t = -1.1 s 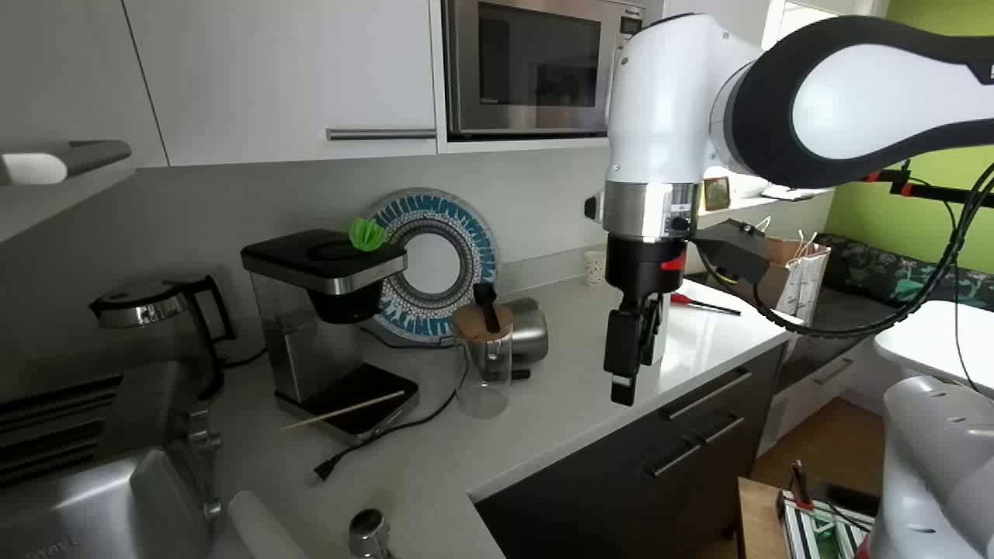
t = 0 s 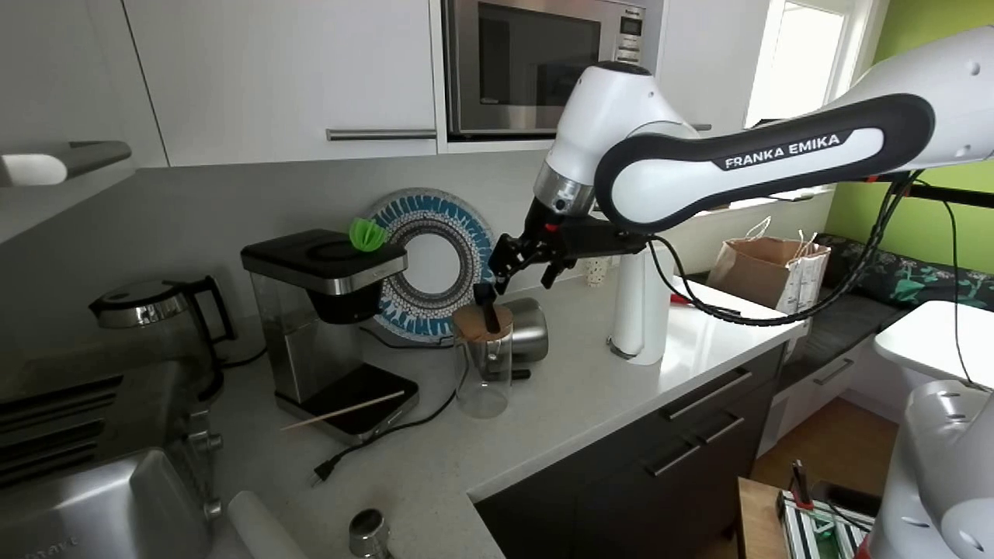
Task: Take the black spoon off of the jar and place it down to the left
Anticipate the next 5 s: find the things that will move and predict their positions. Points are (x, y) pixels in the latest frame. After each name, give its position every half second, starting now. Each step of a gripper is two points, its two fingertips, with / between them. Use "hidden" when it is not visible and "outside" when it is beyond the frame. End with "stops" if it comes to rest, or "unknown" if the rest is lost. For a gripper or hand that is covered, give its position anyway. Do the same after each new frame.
black spoon: (488, 306) (488, 306) (488, 306) (488, 306) (488, 306) (488, 307) (488, 307) (482, 330) (475, 356) (458, 390) (391, 506)
gripper: (544, 285)/(502, 291) (545, 290)/(501, 293) (529, 299)/(487, 297) (519, 299)/(485, 298) (503, 298)/(477, 299) (498, 304)/(476, 307) (491, 308)/(480, 309) (478, 299)/(467, 301) (482, 359)/(471, 362) (470, 389)/(458, 394) (396, 524)/(383, 535)

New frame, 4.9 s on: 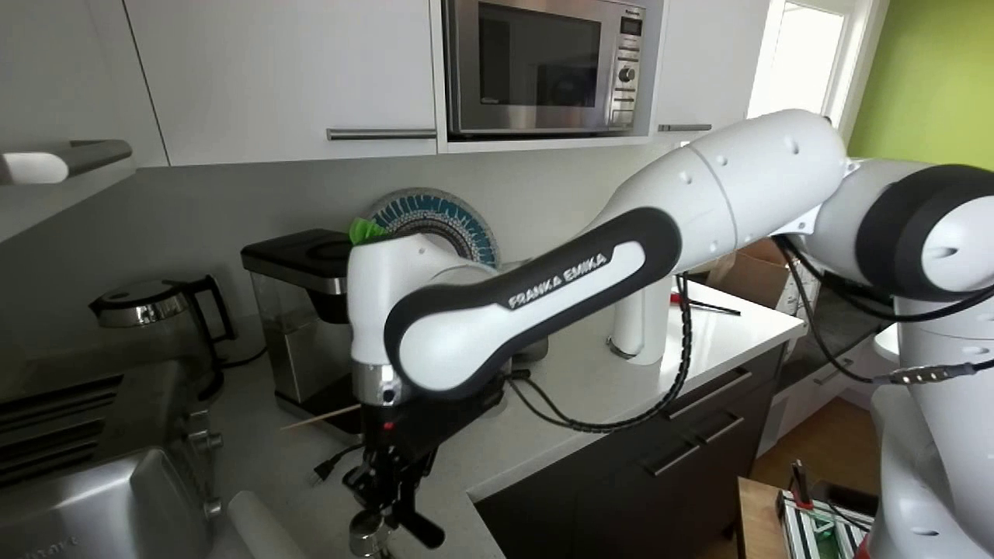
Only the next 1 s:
black spoon: (391, 506) hidden (317, 548)
gripper: (409, 509)/(396, 520) (343, 557)/outside (364, 482)/(317, 524)

